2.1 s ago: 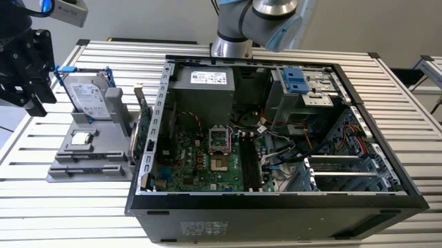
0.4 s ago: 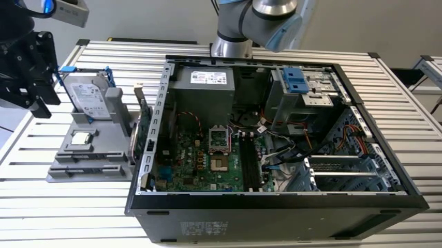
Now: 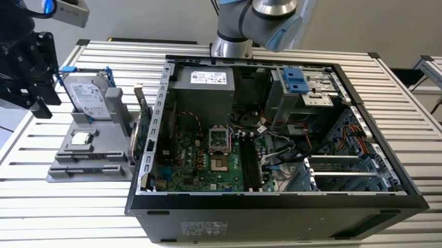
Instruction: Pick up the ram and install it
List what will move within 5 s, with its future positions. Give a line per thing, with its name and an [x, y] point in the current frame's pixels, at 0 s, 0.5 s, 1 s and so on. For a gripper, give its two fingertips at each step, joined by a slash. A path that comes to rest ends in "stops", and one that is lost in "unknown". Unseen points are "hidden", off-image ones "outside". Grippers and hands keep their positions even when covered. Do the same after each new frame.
gripper: [58, 85]/[29, 125] [59, 86]/[31, 125] [59, 86]/[31, 125] [60, 87]/[32, 126] [61, 89]/[34, 128] [62, 91]/[36, 130] [63, 93]/[38, 132] [64, 94]/[40, 133] [64, 95]/[40, 134] [65, 97]/[42, 136] [66, 98]/[43, 137]

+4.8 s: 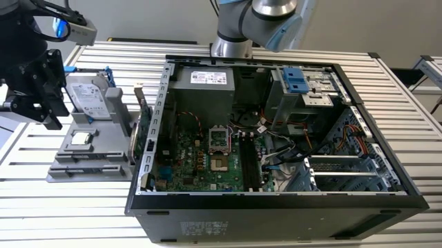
gripper: [65, 98]/[43, 137] [66, 99]/[44, 138] [67, 100]/[45, 139] [68, 101]/[45, 140] [68, 102]/[46, 141] [69, 103]/[47, 142] [69, 104]/[48, 143] [70, 105]/[49, 144] [71, 106]/[50, 145] stops

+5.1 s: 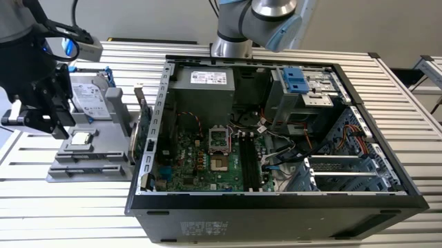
gripper: [72, 108]/[51, 147] [72, 109]/[52, 147] [73, 110]/[53, 148] [73, 111]/[53, 149] [74, 112]/[54, 150] [75, 113]/[55, 151] [76, 115]/[56, 153] [77, 116]/[58, 154] [77, 117]/[59, 155] stops

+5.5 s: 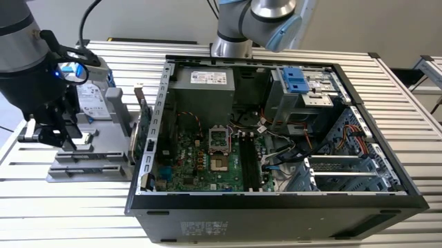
gripper: [79, 121]/[61, 159] [79, 122]/[62, 160] [80, 123]/[62, 161] [81, 124]/[63, 162] [81, 125]/[64, 163] [82, 126]/[64, 163] [82, 127]/[65, 164] [83, 128]/[66, 165] stops

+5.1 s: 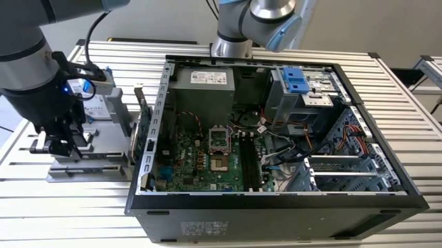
gripper: [84, 130]/[68, 167] [85, 131]/[68, 168] [85, 132]/[69, 169] [86, 133]/[70, 170] [87, 135]/[72, 172] [88, 137]/[73, 173] [89, 139]/[74, 175] [89, 140]/[75, 177] [88, 142]/[74, 179] [89, 145]/[75, 181] [91, 148]/[77, 184]

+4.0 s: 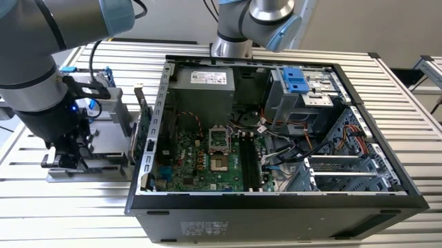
gripper: [88, 142]/[74, 179] [89, 145]/[75, 181] [91, 148]/[77, 184] [91, 150]/[79, 186] [92, 151]/[79, 187] [92, 151]/[80, 187] [92, 151]/[80, 187] [91, 156]/[82, 184] [89, 171]/[89, 171] stops

